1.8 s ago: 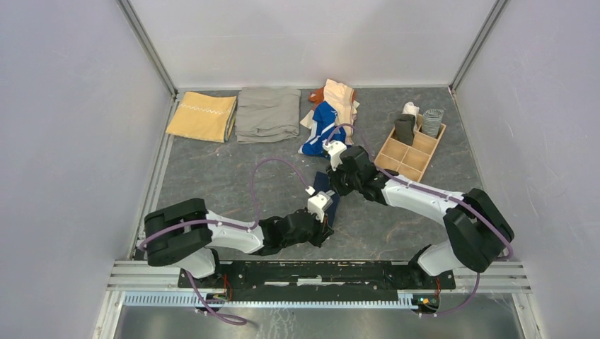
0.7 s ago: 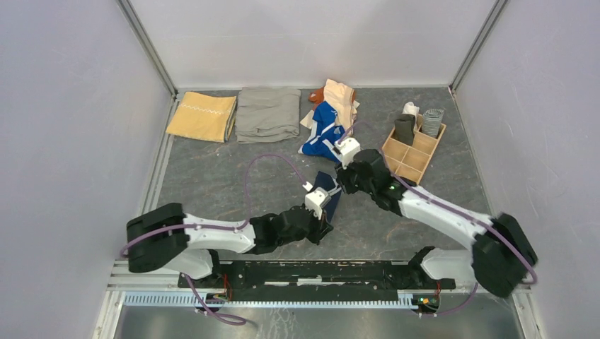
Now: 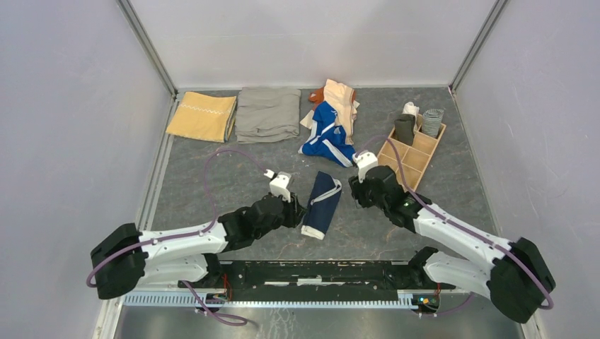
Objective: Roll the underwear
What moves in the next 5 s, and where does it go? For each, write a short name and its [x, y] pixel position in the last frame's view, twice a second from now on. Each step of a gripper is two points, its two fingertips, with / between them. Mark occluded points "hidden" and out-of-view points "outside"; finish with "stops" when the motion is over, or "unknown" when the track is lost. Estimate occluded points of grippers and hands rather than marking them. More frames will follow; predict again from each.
robot's left gripper: [300, 207]/[306, 209] [284, 209]/[292, 210] [280, 211]/[289, 212] [287, 214]/[297, 216] [295, 223]/[305, 224] [293, 224]/[304, 225] [294, 227]/[305, 228] [297, 225]/[308, 226] [301, 227]/[307, 227] stops
robot's right gripper: [353, 193]/[363, 188] [338, 202]/[346, 197] [331, 195]/[339, 189] [333, 202]/[345, 183] [336, 208]/[350, 188] [331, 220]/[335, 200] [329, 243]/[326, 223] [332, 242]/[328, 223] [332, 243]/[326, 224] [328, 239]/[321, 222] [322, 238]/[314, 222]

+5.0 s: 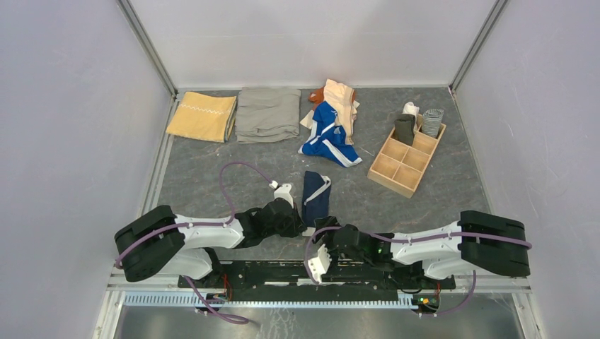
navy underwear with white trim: [316, 204] [316, 204] [315, 204] [314, 204] [317, 209] [315, 215] stops
robot's left gripper: [305, 227]/[305, 227] [305, 227]/[305, 227] [305, 226]/[305, 226] [305, 226]/[305, 226] [298, 220]/[301, 220] [303, 221]/[303, 221] [312, 233]/[312, 233] [311, 238]/[311, 238] stops
robot's right gripper: [321, 238]/[314, 222] [323, 234]/[315, 219] [319, 232]/[313, 218] [319, 228]/[319, 227] [316, 239]/[316, 239] [314, 245]/[314, 245] [317, 248]/[317, 248] [319, 249]/[319, 249] [323, 247]/[323, 247] [320, 238]/[320, 238] [324, 236]/[324, 236]

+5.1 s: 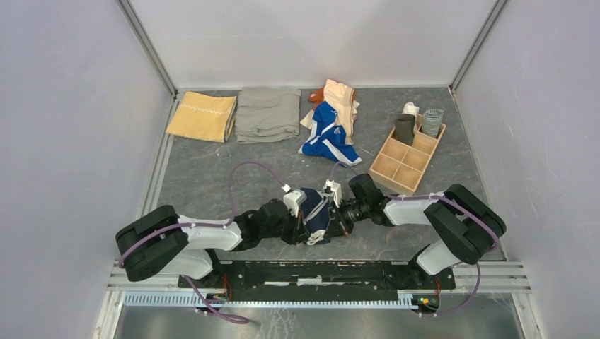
robot's left gripper: [311, 236]/[311, 236] [313, 225]/[313, 225] [325, 246]/[325, 246] [324, 238]/[324, 238] [319, 234]/[319, 234] [317, 233]/[317, 233] [317, 231]/[317, 231] [318, 231]/[318, 231] stops
robot's right gripper: [324, 236]/[324, 236] [325, 235]/[325, 235] [326, 235]/[326, 235] [326, 235]/[326, 235] [326, 235]/[326, 235] [327, 234]/[327, 233] [330, 231]/[334, 226] [328, 221]/[328, 221] [325, 230]/[325, 230] stops

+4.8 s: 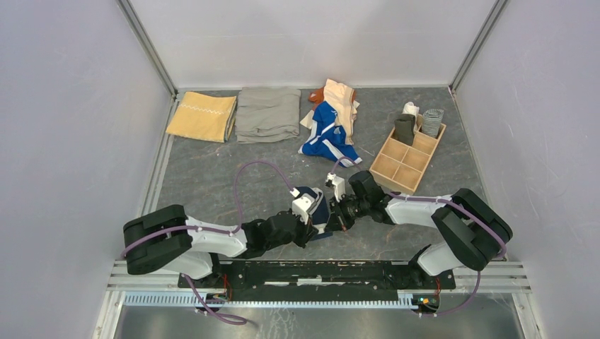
robot's left gripper: [318, 230]/[318, 230] [319, 229]/[319, 229] [314, 225]/[314, 225] [313, 224]/[313, 224] [313, 224]/[313, 224] [314, 224]/[314, 224] [315, 223]/[315, 223] [315, 224]/[315, 224] [308, 223]/[308, 223] [301, 220]/[301, 220] [306, 231]/[306, 231]
robot's right gripper: [325, 229]/[325, 229] [325, 229]/[325, 229] [323, 235]/[323, 235] [325, 223]/[327, 220] [323, 229]/[325, 216] [325, 243]/[321, 231] [325, 236]/[320, 225] [323, 229]/[322, 227] [320, 232]/[320, 232] [315, 242]/[315, 242] [316, 248]/[316, 248]

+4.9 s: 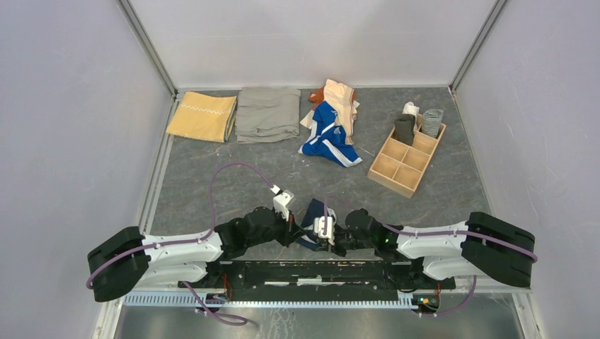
navy underwear with white trim: [317, 224] [322, 228] [325, 228] [329, 225] [332, 224] [331, 224] [329, 224] stops
robot's left gripper: [306, 231]/[306, 231] [308, 225]/[308, 225] [312, 223]/[312, 223] [319, 224]/[319, 224] [338, 224]/[338, 224] [332, 228]/[332, 228] [329, 227]/[329, 227] [328, 215]/[328, 215] [322, 236]/[322, 236] [323, 232]/[323, 232] [324, 230]/[324, 230]
robot's right gripper: [315, 247]/[315, 247] [322, 249]/[322, 249] [324, 246]/[324, 246] [329, 243]/[329, 243] [331, 243]/[331, 243] [332, 243]/[332, 243] [331, 243]/[331, 243] [331, 243]/[331, 243] [331, 242]/[331, 242] [332, 242]/[332, 242] [333, 239]/[335, 238]

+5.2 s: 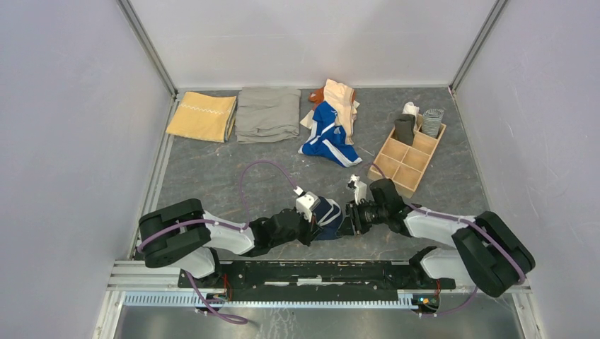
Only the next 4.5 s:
robot's right gripper: [336, 233]/[339, 231] [340, 220]/[344, 217] [331, 230]/[336, 225] [332, 227]/[336, 223] [339, 221]/[342, 218] [329, 227]/[335, 221] [334, 225]/[337, 222] [336, 224]/[339, 222] [331, 205]/[336, 196] [324, 242]/[322, 228]

